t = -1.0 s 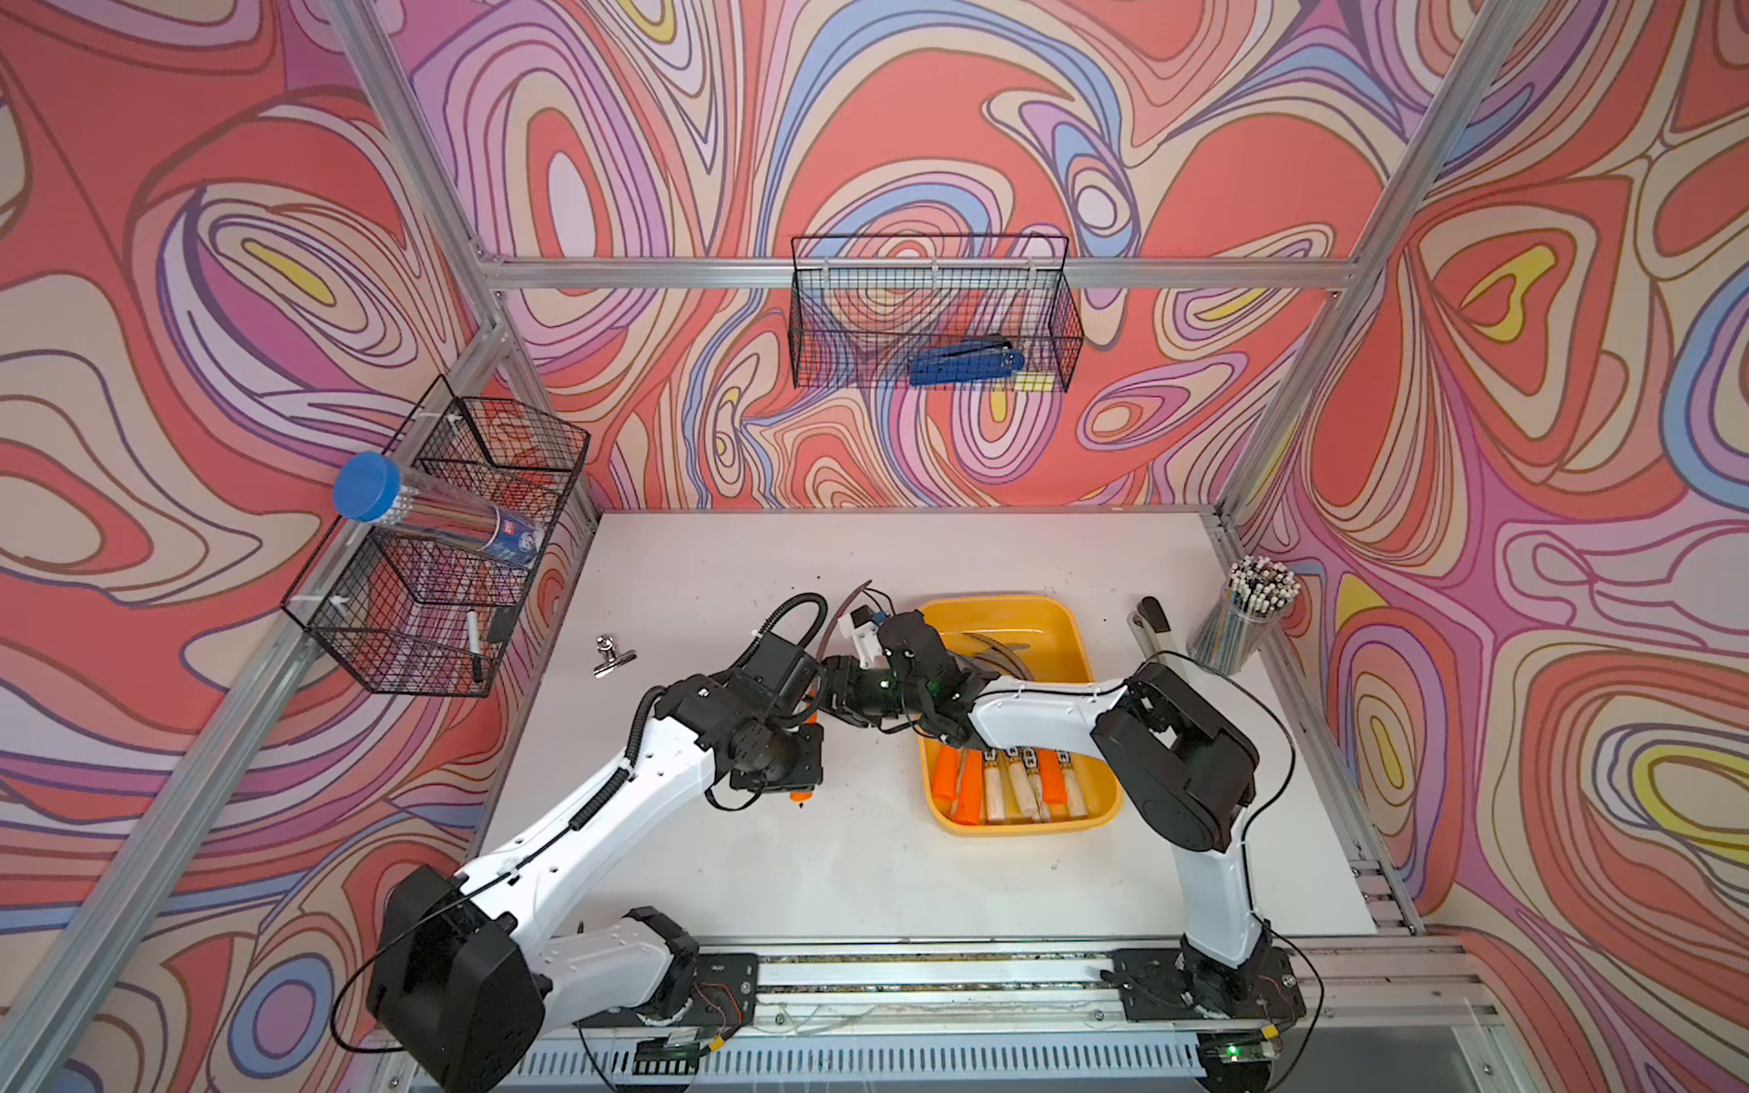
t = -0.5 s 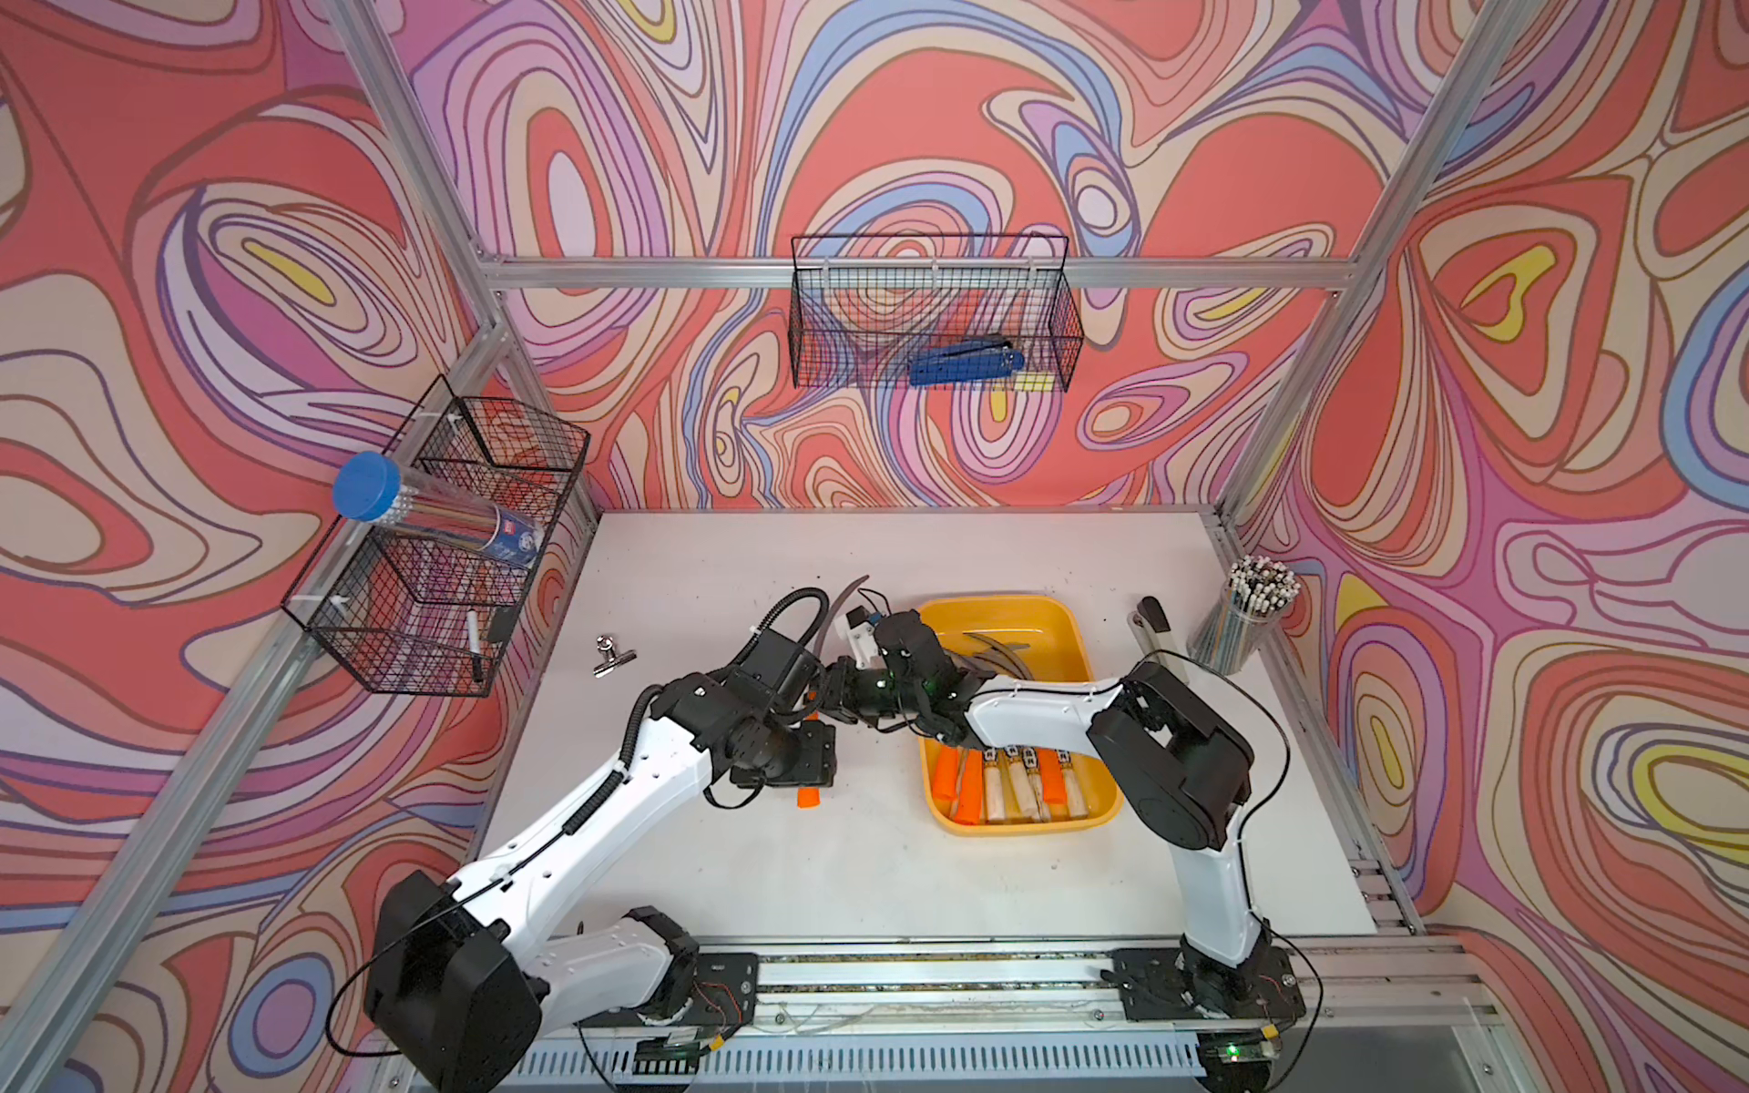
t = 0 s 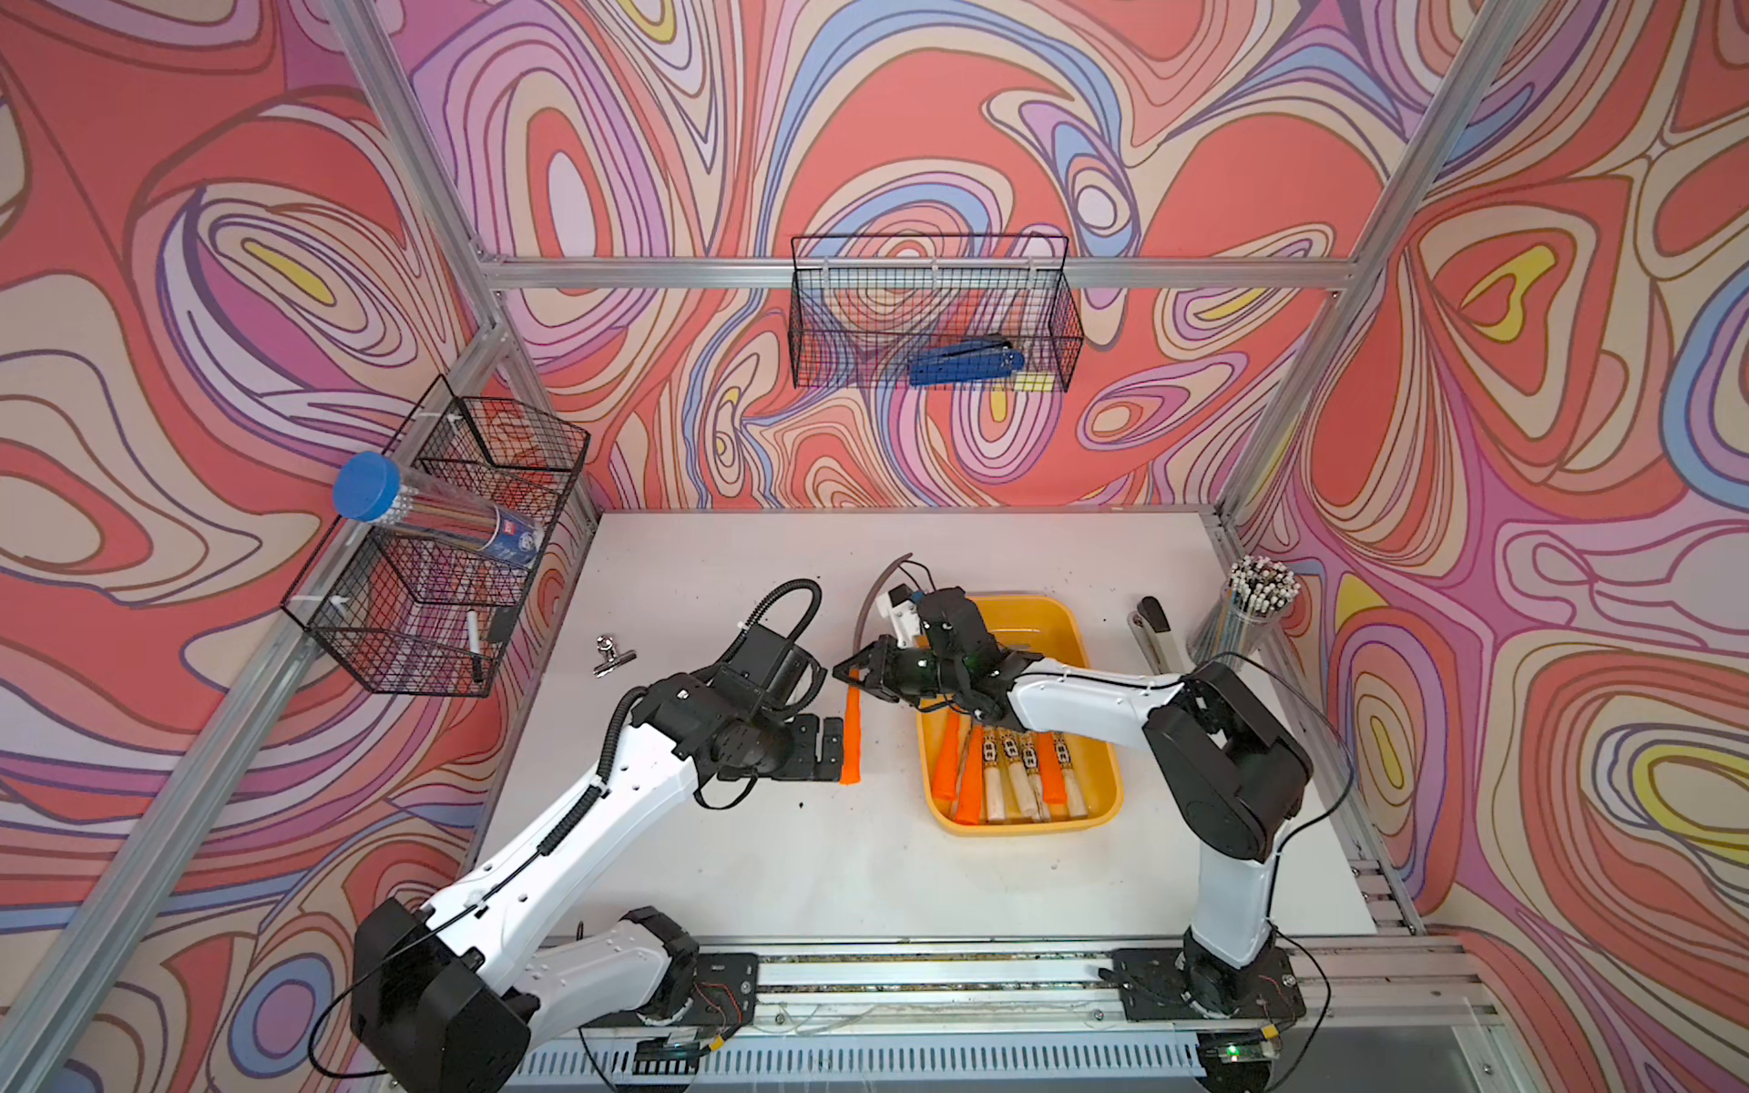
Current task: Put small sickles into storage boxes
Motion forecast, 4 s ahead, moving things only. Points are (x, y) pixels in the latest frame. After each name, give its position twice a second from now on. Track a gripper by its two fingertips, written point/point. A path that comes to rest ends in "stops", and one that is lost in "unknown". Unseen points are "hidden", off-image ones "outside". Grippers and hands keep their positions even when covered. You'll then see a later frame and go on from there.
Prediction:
small sickle with orange handle: (861, 683) (899, 689) (936, 696) (958, 704) (953, 715) stops
robot's left gripper: (768, 758)/(841, 758) (778, 750)/(850, 749) (808, 752)/(876, 750) (820, 758)/(885, 756) (813, 758)/(880, 758) (794, 731)/(864, 738) (739, 699)/(814, 702) (670, 644)/(746, 641) (666, 665)/(732, 661)
robot's right gripper: (834, 672)/(839, 675) (883, 662)/(888, 665) (940, 685)/(945, 688) (943, 698)/(948, 701) (941, 691)/(966, 703) (960, 666)/(1014, 676) (1022, 633)/(1085, 636) (1084, 638)/(1152, 643) (1097, 625)/(1163, 632)

